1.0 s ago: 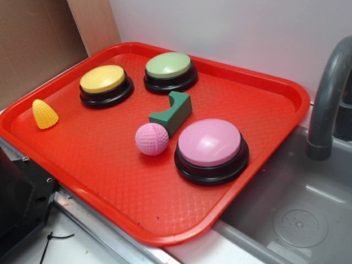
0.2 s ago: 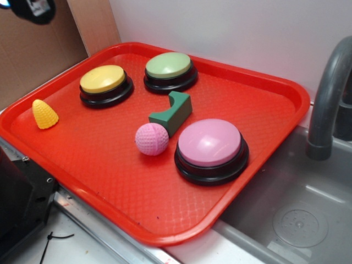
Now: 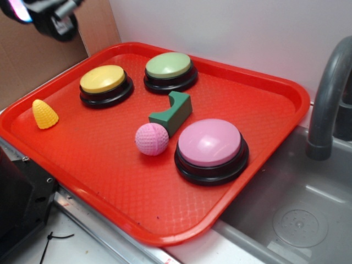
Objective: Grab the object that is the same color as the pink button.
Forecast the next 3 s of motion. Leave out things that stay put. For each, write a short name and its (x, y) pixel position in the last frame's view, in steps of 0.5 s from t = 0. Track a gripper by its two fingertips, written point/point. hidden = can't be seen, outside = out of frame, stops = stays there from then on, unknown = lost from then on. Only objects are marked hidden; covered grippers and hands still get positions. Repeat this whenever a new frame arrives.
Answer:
pink dimpled ball: (152, 139) (152, 139) (152, 139) (154, 146) (153, 148) (141, 141) (103, 96)
robot's right gripper: (45, 24)/(77, 35) (112, 82)/(142, 99) (138, 111)/(167, 129) (148, 131)/(174, 147) (151, 140)/(169, 151) (151, 142)/(165, 150) (109, 92)/(124, 98)

